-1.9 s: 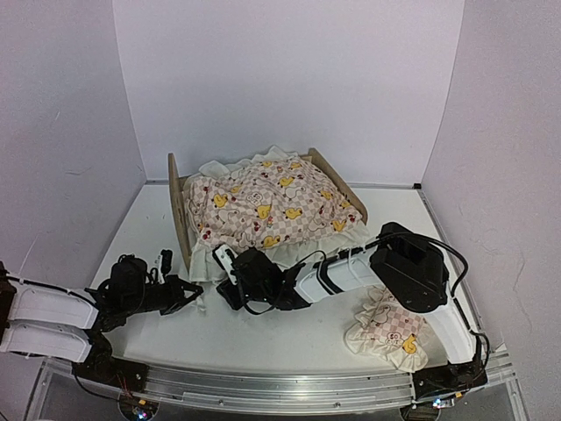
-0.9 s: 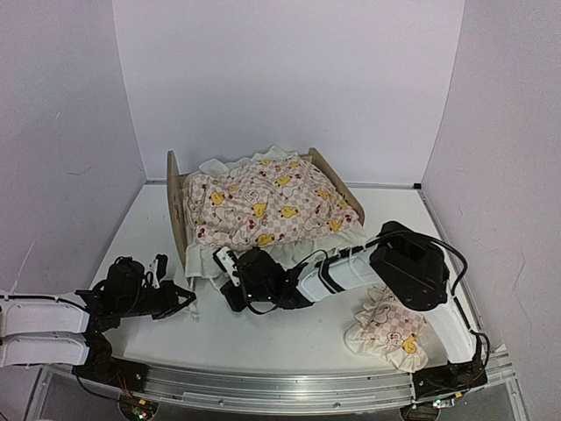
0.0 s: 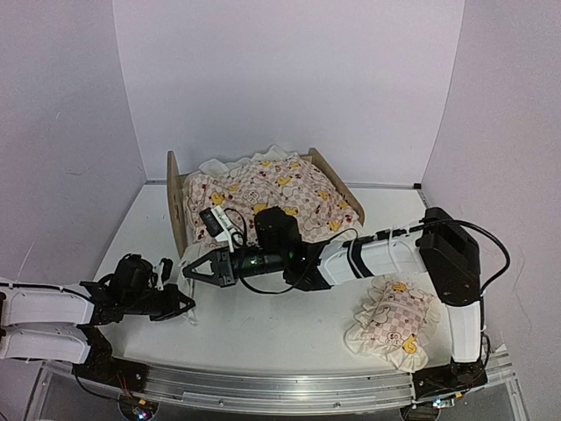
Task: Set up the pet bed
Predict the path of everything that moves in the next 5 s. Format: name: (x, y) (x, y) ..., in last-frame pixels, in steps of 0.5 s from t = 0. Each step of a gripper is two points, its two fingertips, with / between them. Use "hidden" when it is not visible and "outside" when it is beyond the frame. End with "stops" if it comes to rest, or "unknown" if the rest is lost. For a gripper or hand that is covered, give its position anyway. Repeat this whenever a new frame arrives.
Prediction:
robot's left gripper: (192, 304)/(193, 304) (193, 303)/(194, 303) (195, 303)/(196, 303) (196, 298)/(197, 298) (194, 297)/(195, 296) (193, 292)/(194, 291) (192, 293)/(193, 292) (189, 283)/(190, 282) (185, 280)/(186, 279) (181, 282)/(182, 282) (190, 306)/(191, 305)
robot's right gripper: (185, 273)/(185, 273) (178, 257)/(178, 257) (186, 266)/(186, 266) (202, 292)/(203, 292) (204, 289)/(204, 289) (187, 274)/(188, 273) (193, 284)/(203, 281) (205, 289)/(220, 286) (190, 305)/(210, 298) (196, 308)/(207, 301) (208, 291)/(209, 291)

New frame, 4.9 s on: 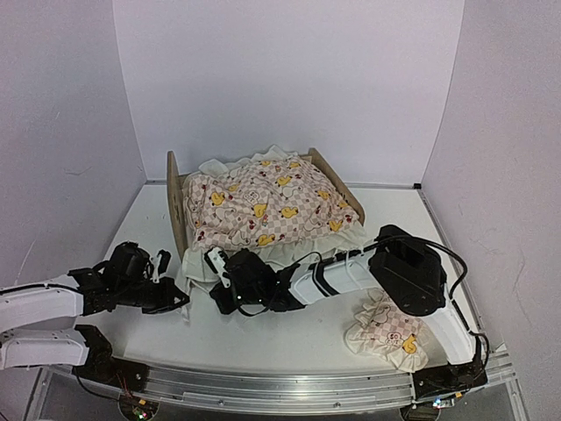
robot's left gripper: (187, 300)/(188, 300) (182, 300)/(196, 295) (179, 284)/(185, 282) (186, 283)/(191, 280) (186, 276)/(192, 274) (186, 271)/(187, 271) (183, 271)/(184, 271) (185, 272)/(186, 272) (190, 275)/(190, 275) (176, 268)/(189, 263) (170, 277)/(177, 267)
robot's right gripper: (212, 295)/(212, 295) (196, 293)/(197, 293) (195, 295)/(195, 295) (194, 296)/(194, 296) (193, 297)/(194, 296) (202, 289)/(202, 289) (200, 268)/(200, 268) (188, 268)/(188, 268) (187, 275)/(188, 275) (188, 271)/(188, 270) (187, 270)/(187, 270)

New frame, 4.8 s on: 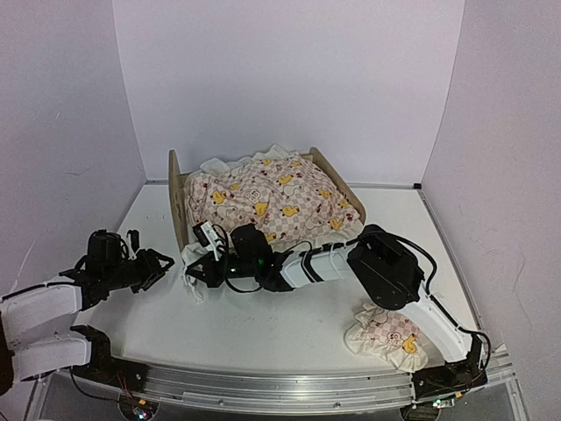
robot's left gripper: (164, 271)/(173, 261) (175, 273)/(180, 265) (180, 272)/(184, 266) (182, 271)/(185, 265) (182, 266)/(182, 265) (182, 266)/(182, 266) (182, 265)/(182, 264) (171, 252)/(171, 251) (166, 251)/(167, 251) (149, 250)/(149, 250) (150, 270)/(150, 269)
robot's right gripper: (187, 270)/(188, 270) (187, 270)/(187, 270) (187, 271)/(187, 270) (187, 271)/(187, 271) (185, 269)/(186, 269) (200, 290)/(211, 286) (185, 289)/(197, 283) (201, 297)/(201, 297) (223, 280)/(223, 280) (228, 274)/(229, 274) (232, 253)/(232, 253)

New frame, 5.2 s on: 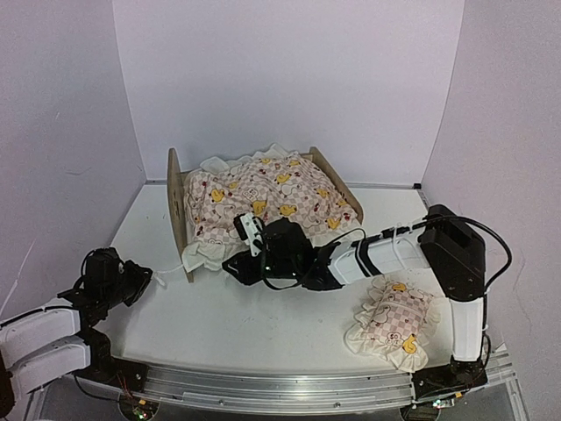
wooden pet bed frame: (262, 208) (262, 208) (262, 208) (262, 208) (262, 208) (262, 208) (246, 221) (236, 231) (236, 231) (241, 231) (248, 232)
large pink checkered ruffled cushion: (264, 210) (265, 210) (265, 210) (265, 210) (266, 210) (266, 210) (245, 227) (231, 239) (231, 239) (237, 238) (245, 237)
robot's left gripper: (147, 274)/(149, 271) (146, 260)/(160, 244) (176, 270)/(193, 261) (169, 272)/(184, 264) (159, 217)/(184, 205) (155, 184)/(181, 172) (165, 155)/(187, 145) (144, 145)/(174, 142) (155, 203)/(169, 199) (181, 271)/(182, 271) (192, 266)/(193, 265)
robot's right gripper: (224, 267)/(231, 264) (330, 226)/(354, 227) (346, 237)/(369, 234) (352, 222)/(383, 219) (344, 162)/(370, 165) (334, 192)/(350, 197) (301, 246)/(323, 249) (326, 192)/(354, 195) (348, 169)/(368, 172) (331, 191)/(342, 190) (332, 216)/(342, 215)

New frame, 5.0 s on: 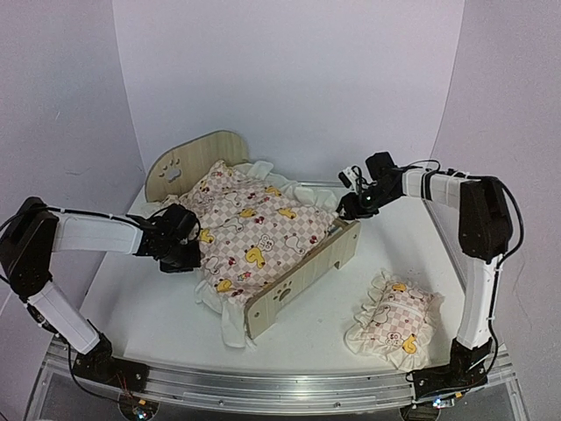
wooden pet bed frame: (248, 232) (262, 228) (256, 238) (254, 242) (249, 240) (242, 242) (243, 244) stops
large pink checkered ruffled cushion: (245, 237) (253, 231) (244, 239) (241, 243) (237, 241) (223, 239) (220, 239) (218, 238) (215, 235) (210, 234) (205, 233)
robot's left gripper: (193, 264)/(193, 264) (182, 217)/(183, 217) (132, 196)/(159, 196) (163, 190)/(186, 187) (206, 203)/(227, 205) (264, 208)/(289, 214) (299, 246)/(320, 270) (296, 240)/(296, 240) (283, 227)/(284, 227) (242, 206)/(243, 206) (202, 199)/(202, 199)
robot's right gripper: (334, 218)/(344, 217) (309, 271)/(327, 270) (338, 207)/(370, 205) (337, 173)/(358, 164) (340, 181)/(346, 178) (332, 214)/(339, 214) (333, 219)/(340, 219) (334, 219)/(341, 218) (336, 218)/(349, 215) (332, 207)/(348, 199) (281, 210)/(300, 201)

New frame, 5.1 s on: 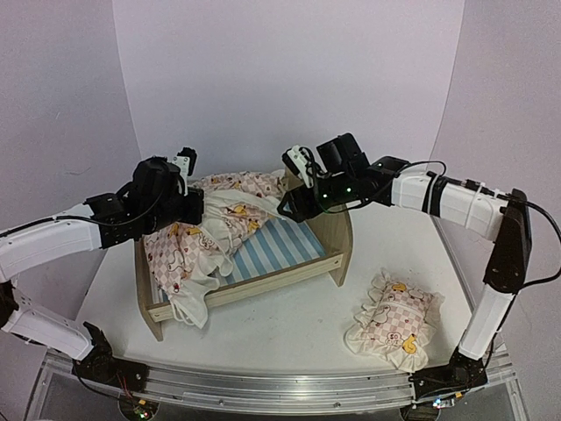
large pink checkered ruffled cushion: (204, 232) (204, 232) (202, 232) (201, 231) (203, 232) (206, 233) (211, 236) stops
robot's left gripper: (201, 198)/(201, 198) (197, 196)/(197, 196) (185, 196)/(186, 196) (182, 196)/(183, 196) (184, 196)/(185, 196) (198, 202)/(199, 202) (222, 212)/(222, 212) (237, 220)/(237, 220) (235, 219)/(236, 219) (221, 205)/(221, 205) (220, 205)/(221, 205)
robot's right gripper: (279, 210)/(298, 201) (285, 212)/(301, 198) (277, 211)/(289, 199) (275, 192)/(285, 182) (272, 188)/(272, 187) (288, 181)/(288, 181) (311, 223)/(312, 223) (332, 276)/(336, 274) (324, 269)/(331, 264) (296, 284)/(302, 279) (295, 302)/(304, 296)

